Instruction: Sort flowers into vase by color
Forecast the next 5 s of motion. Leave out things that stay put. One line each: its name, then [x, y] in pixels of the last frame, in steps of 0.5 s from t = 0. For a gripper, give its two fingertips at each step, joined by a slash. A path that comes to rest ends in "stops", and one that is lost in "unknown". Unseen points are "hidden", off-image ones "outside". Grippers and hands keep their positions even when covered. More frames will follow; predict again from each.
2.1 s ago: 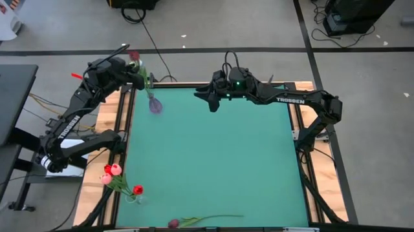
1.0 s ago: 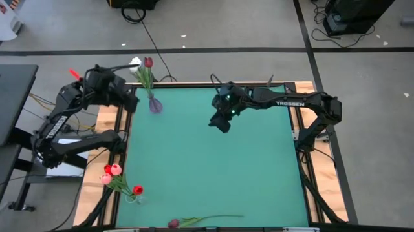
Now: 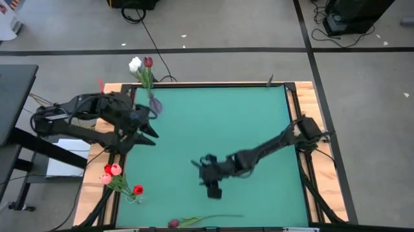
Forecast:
dark red tulip: [200, 220] [200, 220] [200, 220] [195, 201] [181, 153] [169, 111] [161, 96] [167, 94] [164, 91] [148, 79] [146, 73]
robot's left gripper: [157, 136]/[155, 143] [169, 145]/[167, 152] [173, 147]/[171, 154] [173, 147]/[171, 154] [168, 122]/[169, 128] [158, 105]/[161, 111] [159, 92]/[163, 102] [170, 87]/[172, 92] [165, 88]/[165, 89] [145, 73]/[146, 73] [144, 67]/[144, 67]
robot's right gripper: [200, 184]/[200, 178] [213, 216]/[211, 209] [204, 221]/[201, 214] [201, 211]/[201, 211] [186, 148]/[187, 147] [168, 115]/[168, 115] [165, 101]/[165, 100] [169, 100]/[169, 99] [171, 98]/[170, 94] [174, 108]/[174, 104] [177, 104]/[176, 101]

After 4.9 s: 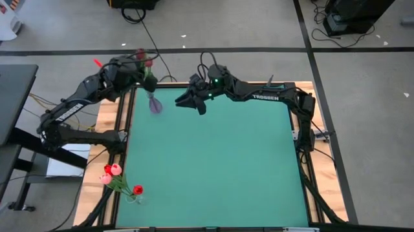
dark red tulip: [146, 73] [146, 72] [141, 66] [143, 69] [142, 70] [145, 74] [147, 79] stops
robot's left gripper: [143, 67]/[143, 67] [147, 67]/[147, 67] [140, 59]/[140, 59] [143, 68]/[143, 68] [141, 63]/[141, 64] [144, 72]/[144, 72] [138, 77]/[145, 78] [130, 77]/[142, 80] [129, 84]/[135, 91] [160, 105]/[159, 108] [159, 119]/[159, 119]
robot's right gripper: [176, 105]/[175, 102] [179, 100]/[178, 97] [181, 92]/[180, 89] [181, 90]/[181, 87] [181, 91]/[181, 88] [181, 91]/[181, 88] [182, 92]/[182, 89] [181, 95]/[181, 92] [173, 114]/[173, 111] [185, 127]/[185, 127] [236, 130]/[236, 129]

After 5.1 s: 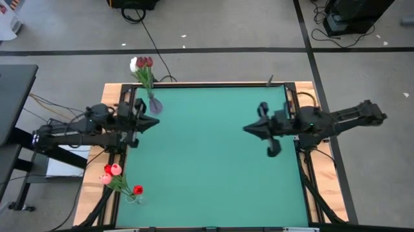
robot's left gripper: [160, 121]/[160, 121] [167, 129]/[167, 129] [168, 131]/[168, 131] [168, 131]/[168, 131] [165, 134]/[165, 134] stops
robot's right gripper: [242, 129]/[242, 128] [255, 129]/[255, 129] [258, 131]/[258, 131] [260, 129]/[260, 129] [261, 131]/[261, 131] stops

